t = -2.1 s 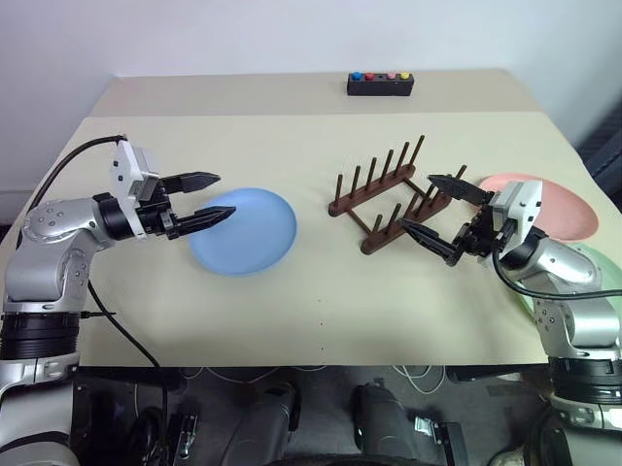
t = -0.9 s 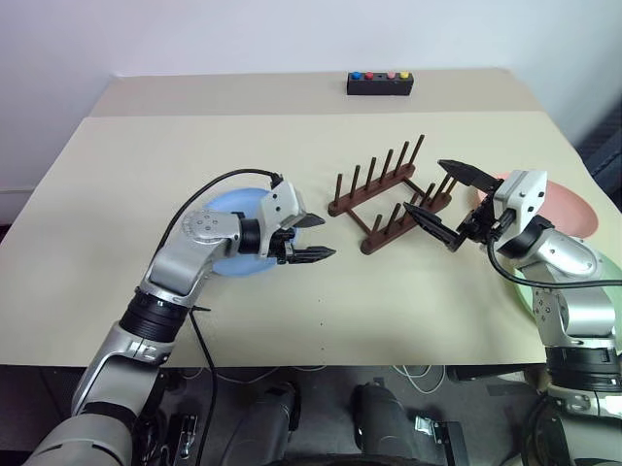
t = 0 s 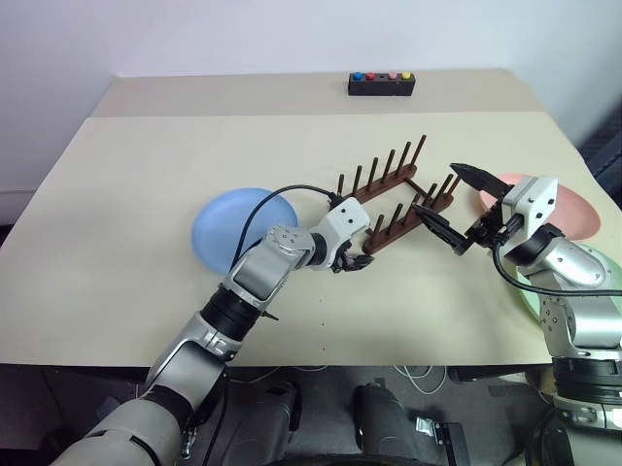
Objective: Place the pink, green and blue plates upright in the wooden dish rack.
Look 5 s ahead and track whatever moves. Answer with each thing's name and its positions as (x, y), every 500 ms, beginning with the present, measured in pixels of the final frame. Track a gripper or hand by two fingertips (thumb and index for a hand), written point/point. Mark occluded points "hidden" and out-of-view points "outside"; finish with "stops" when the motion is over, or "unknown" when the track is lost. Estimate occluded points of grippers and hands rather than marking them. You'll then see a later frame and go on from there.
brown wooden dish rack: (392, 198) (392, 198) (394, 196) (396, 193) (398, 192) (402, 192) (401, 189) (398, 191) (395, 193) (409, 212) (419, 222)
left gripper: (363, 237)/(375, 258) (363, 237)/(376, 258) (358, 238)/(378, 262) (351, 240)/(381, 267) (351, 231)/(376, 252) (363, 231)/(380, 245) (363, 233)/(374, 239) (353, 230)/(361, 238) (343, 228)/(349, 238) (354, 244)/(361, 254) (348, 233)/(358, 253)
right gripper: (450, 164)/(412, 204) (450, 163)/(412, 203) (453, 162)/(414, 203) (457, 161)/(416, 203) (458, 161)/(417, 203) (458, 161)/(417, 202) (462, 162)/(421, 203) (477, 169)/(437, 209) (492, 176)/(453, 216) stops

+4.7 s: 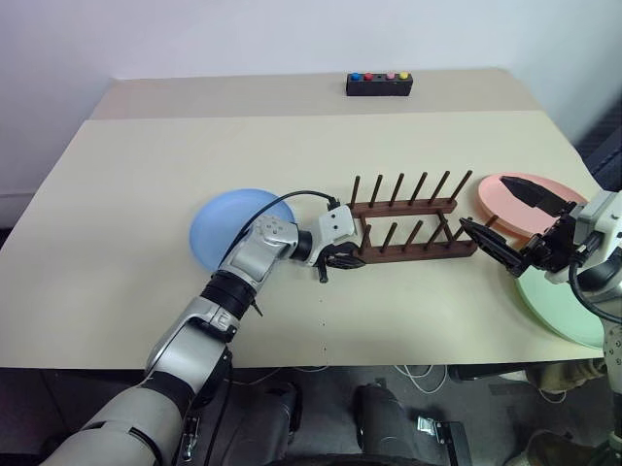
brown wooden dish rack: (419, 221) (418, 222) (418, 222) (421, 222) (424, 222) (423, 220) (414, 219) (411, 220) (407, 220) (404, 220) (402, 219)
pink plate: (537, 207) (537, 207) (537, 207) (541, 208) (545, 210) (544, 211) (535, 218) (530, 218) (524, 218) stops
green plate: (581, 295) (581, 295) (581, 295) (585, 297) (589, 298) (588, 299) (579, 302) (575, 301) (571, 301) stops
left gripper: (360, 251)/(366, 263) (341, 220)/(353, 246) (343, 220)/(353, 239) (372, 259)/(377, 264) (388, 276)/(392, 280) (384, 267)/(389, 271) (373, 252)/(377, 256) (372, 249)/(376, 253) (371, 246)/(375, 250) (371, 249)/(375, 253) (370, 251)/(374, 255)
right gripper: (500, 178)/(459, 218) (492, 179)/(453, 220) (473, 197)/(451, 221) (449, 238)/(444, 244) (441, 261)/(437, 264) (443, 255)/(439, 258) (445, 245)/(441, 249) (442, 245)/(438, 249) (439, 244)/(435, 248) (436, 243)/(432, 247) (427, 241)/(424, 244)

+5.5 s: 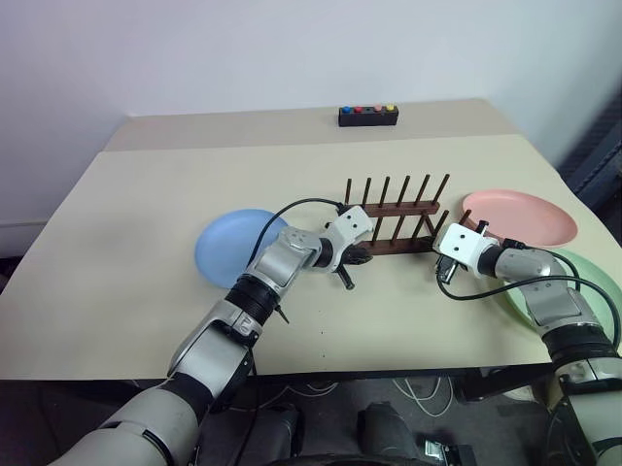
brown wooden dish rack: (399, 218) (401, 215) (403, 213) (405, 210) (406, 209) (407, 208) stops
pink plate: (519, 218) (521, 217) (524, 216) (526, 215) (528, 214) (529, 213) (530, 212) (531, 212) (532, 211) (533, 211) (540, 200)
green plate: (568, 300) (569, 299) (572, 298) (574, 297) (575, 297) stops
left gripper: (369, 253)/(373, 257) (369, 249)/(372, 252) (371, 245)/(375, 249) (371, 244)/(375, 248) (371, 241)/(374, 245) (358, 230)/(368, 251) (345, 210)/(359, 245) (337, 179)/(348, 221) stops
right gripper: (419, 239)/(415, 242) (420, 236)/(416, 239) (420, 232)/(417, 235) (427, 230)/(423, 234) (433, 225)/(429, 231) (448, 202)/(430, 226) (479, 169)/(445, 201) (515, 166)/(477, 192) (523, 183)/(488, 207) (522, 202)/(492, 226) (522, 201)/(501, 219)

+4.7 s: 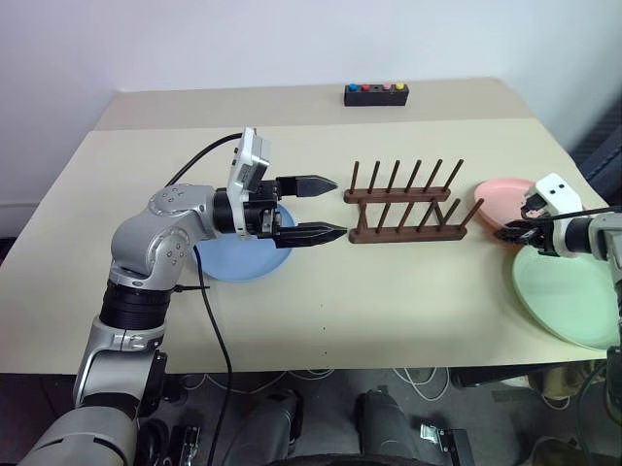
pink plate: (534, 211) (545, 192) (551, 161) (534, 140) (517, 119) (494, 143) (479, 164) (476, 170) (478, 172) stops
green plate: (579, 296) (580, 295) (580, 295) (581, 295) (582, 294) (582, 294) (582, 294) (582, 294) (585, 296) (588, 299) (594, 265)
left gripper: (338, 185)/(348, 230) (336, 176)/(350, 219) (336, 171)/(352, 212) (335, 171)/(350, 212) (334, 171)/(349, 212) (333, 172)/(348, 212) (332, 173)/(348, 214) (332, 173)/(348, 214) (333, 175)/(348, 215) (341, 190)/(346, 233) (346, 197)/(348, 243)
right gripper: (522, 210)/(494, 233) (523, 196)/(505, 209) (532, 158)/(523, 163) (544, 121)/(536, 124) (556, 85)/(549, 85) (530, 108)/(523, 108) (510, 126)/(504, 129) (517, 104)/(514, 121) (557, 89)/(552, 96) (542, 240)/(515, 256) (554, 242)/(526, 257)

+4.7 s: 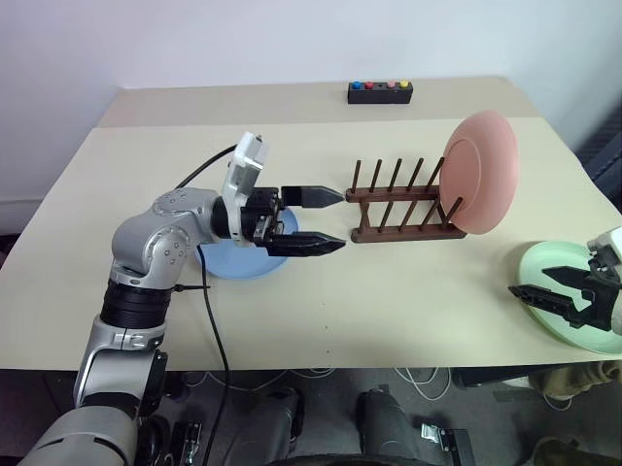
green plate: (586, 298) (599, 244) (612, 189) (612, 122) (561, 30) (507, 45) (499, 59) (486, 77) (463, 100) (459, 117) (451, 136)
right gripper: (541, 270)/(508, 287) (562, 224)/(537, 236) (582, 178)/(567, 185) (602, 113)/(594, 116) (608, 0)/(601, 2) (574, 3)/(566, 3) (559, 19)/(551, 20) (538, 49)/(530, 50) (507, 82)/(501, 83) (497, 99)/(491, 100) (483, 119)/(476, 120)

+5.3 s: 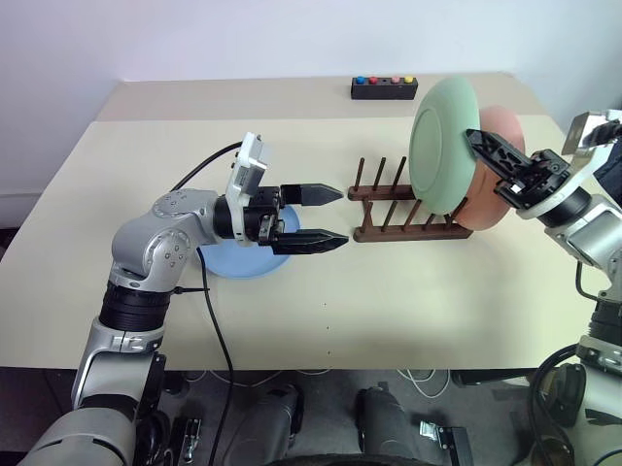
pink plate: (485, 168) (492, 169) (490, 173) (511, 179) stops
green plate: (444, 146) (438, 157) (435, 165) stops
left gripper: (344, 195)/(350, 239) (344, 197)/(350, 242) (344, 197)/(350, 242) (344, 197)/(350, 242) (344, 197)/(350, 241) (344, 196)/(350, 240) (344, 196)/(350, 240) (345, 195)/(349, 240) (345, 192)/(349, 237) (341, 192)/(345, 236) (331, 192)/(336, 235)
right gripper: (471, 129)/(465, 130) (464, 145)/(457, 147) (459, 157)/(450, 158) (467, 148)/(457, 153) (486, 128)/(464, 141) (504, 108)/(471, 128) (512, 99)/(479, 125) (533, 95)/(511, 126) (508, 130)/(495, 172) (485, 154)/(473, 199) (454, 188)/(443, 234)
human hand: outside outside outside outside outside (506, 305)/(485, 274) (471, 288)/(455, 249) (532, 317)/(496, 295) outside outside outside

